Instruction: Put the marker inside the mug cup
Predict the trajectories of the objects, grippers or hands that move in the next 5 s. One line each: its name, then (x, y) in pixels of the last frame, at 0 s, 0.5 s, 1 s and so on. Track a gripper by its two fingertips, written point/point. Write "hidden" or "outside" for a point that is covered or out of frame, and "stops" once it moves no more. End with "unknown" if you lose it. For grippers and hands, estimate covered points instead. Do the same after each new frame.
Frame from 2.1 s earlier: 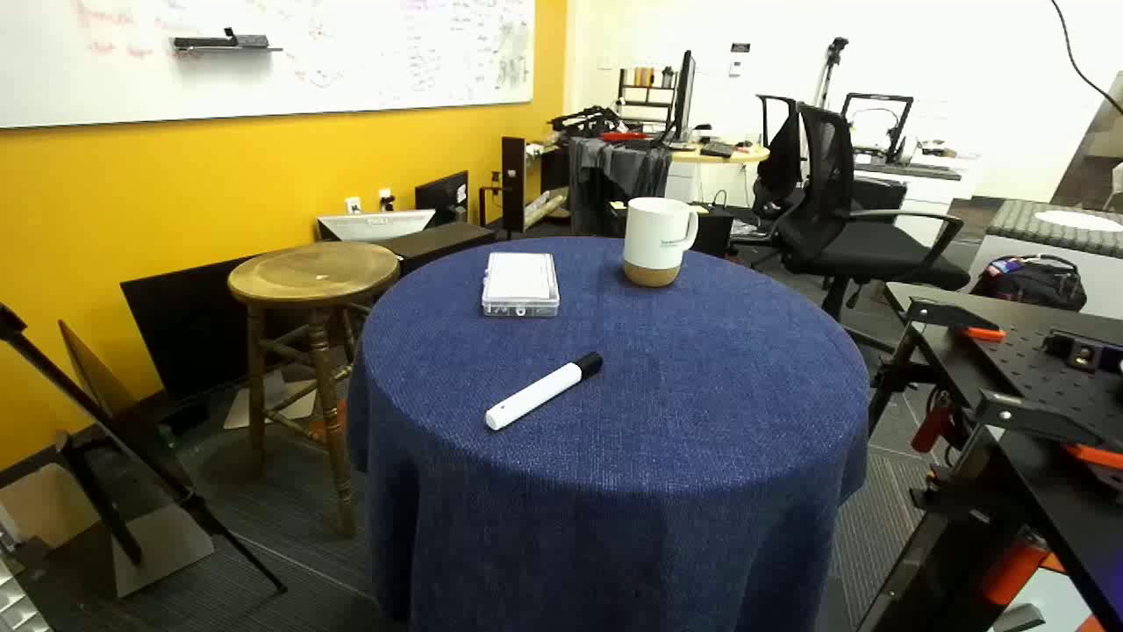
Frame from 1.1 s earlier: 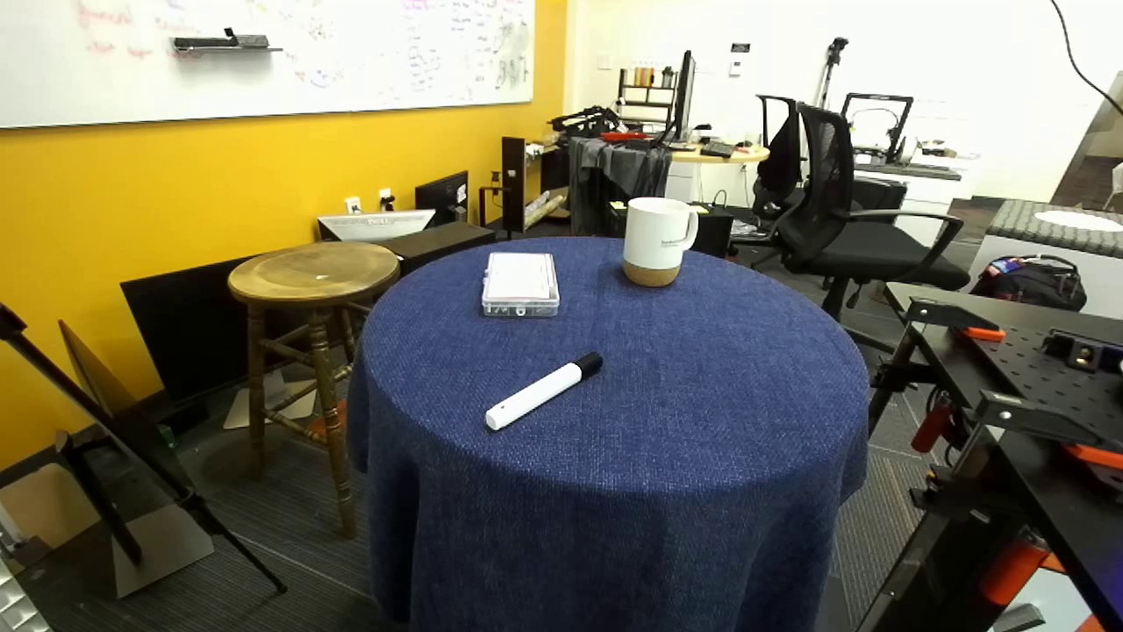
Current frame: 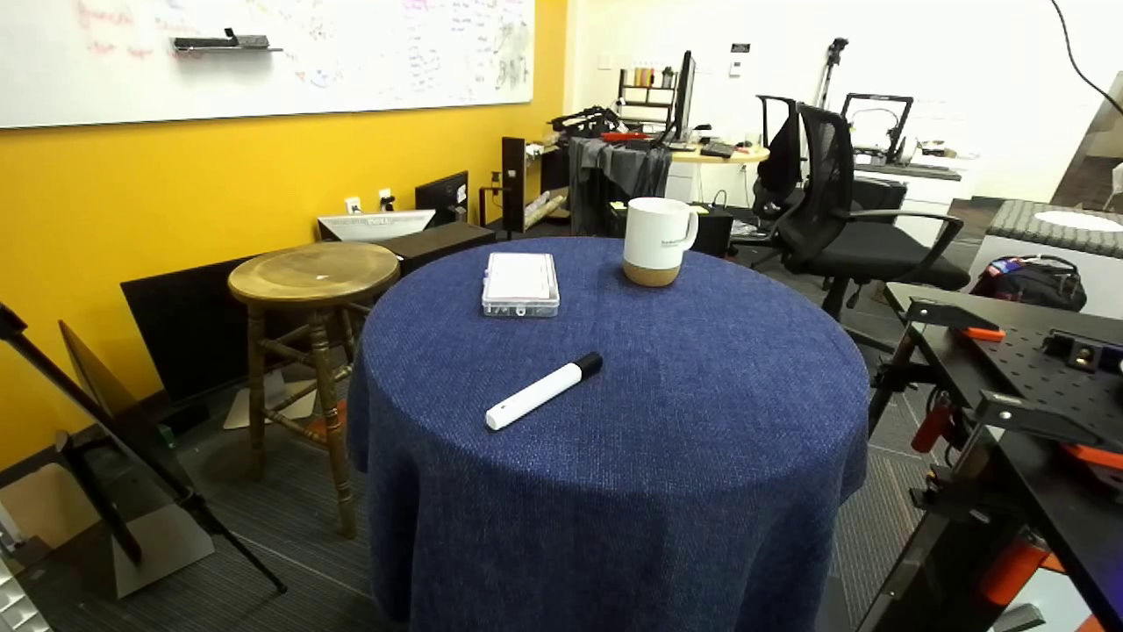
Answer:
gripper: outside outside outside (676, 66)/(776, 74) (606, 160)/(702, 173) (545, 218)/(625, 237) (532, 275)/(605, 295) (530, 295)/(600, 317) (536, 309)/(607, 332) (539, 344)/(609, 370) (529, 354)/(595, 383)

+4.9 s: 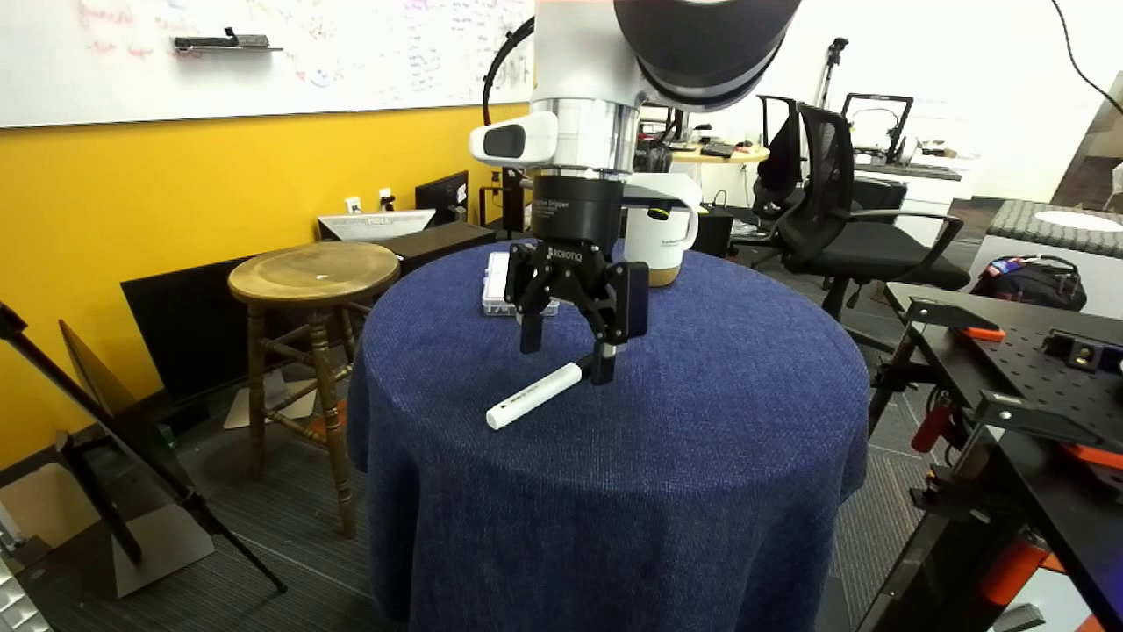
white marker with black cap: (544, 390) (544, 390) (542, 390) (541, 390) (540, 381) (540, 320) (563, 271) (586, 223) (639, 225) (640, 223) (636, 179)
gripper: (532, 353)/(599, 381) (521, 361)/(583, 389) (529, 384)/(556, 398) (533, 390)/(547, 397) (532, 381)/(544, 388) (530, 319)/(541, 327) (537, 248)/(545, 256) (574, 218)/(579, 225) (628, 227)/(634, 230) (630, 226)/(636, 228) (623, 187)/(628, 190)

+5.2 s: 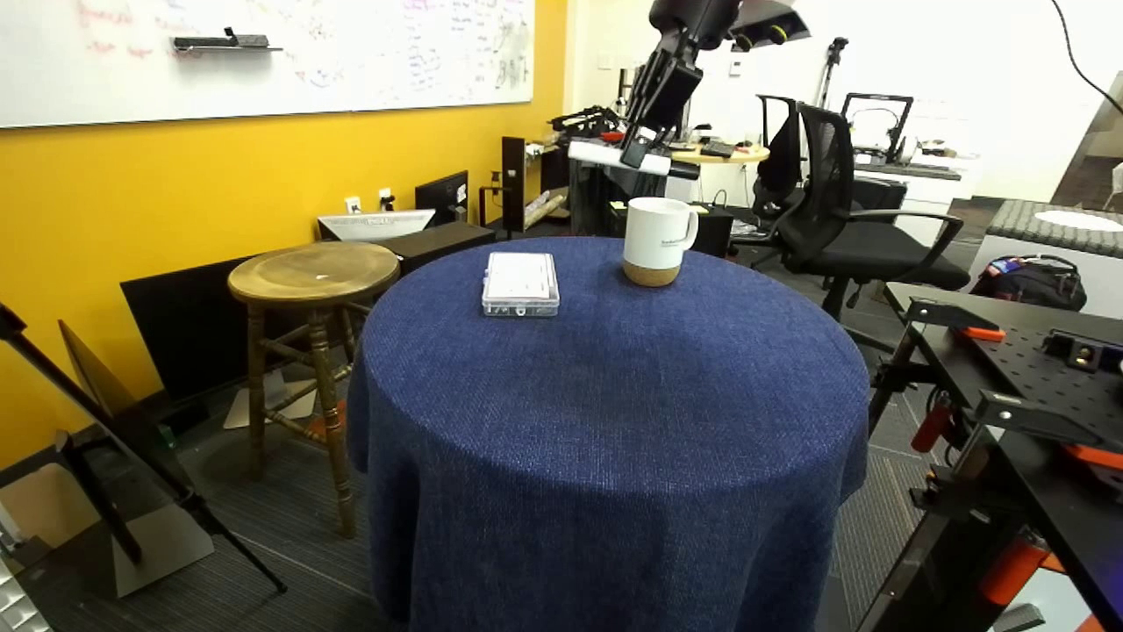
white marker with black cap: (633, 160) (645, 122) (678, 117) (721, 106) (752, 83) (745, 74) (734, 80) (721, 92) (709, 104) (703, 110) (698, 116)
gripper: (625, 163)/(629, 166) (635, 122)/(638, 124) (667, 121)/(670, 124) (713, 110)/(716, 115) (745, 90)/(750, 96) (730, 83)/(737, 90) (728, 83)/(734, 90) (713, 82)/(723, 88) (695, 111)/(705, 116) (686, 135)/(697, 139) (681, 137)/(691, 141)

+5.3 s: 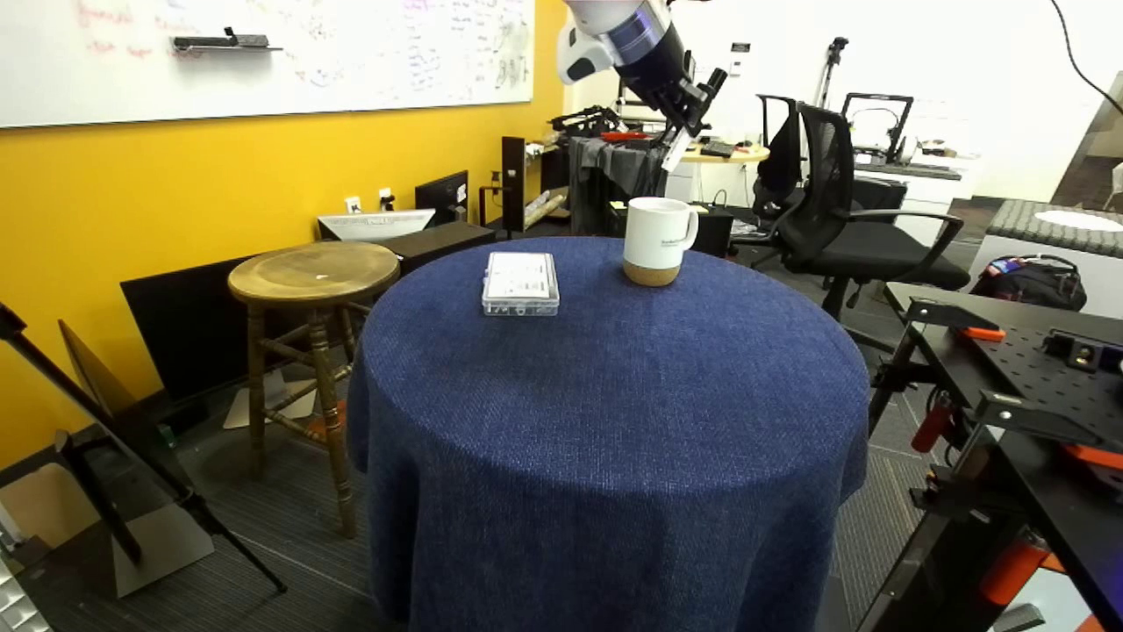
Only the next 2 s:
white marker with black cap: (695, 119) (665, 215) (653, 239) stops
gripper: (684, 131)/(695, 135) (680, 126)/(704, 134) (663, 113)/(709, 129) (668, 77)/(712, 96) (656, 54)/(693, 72)

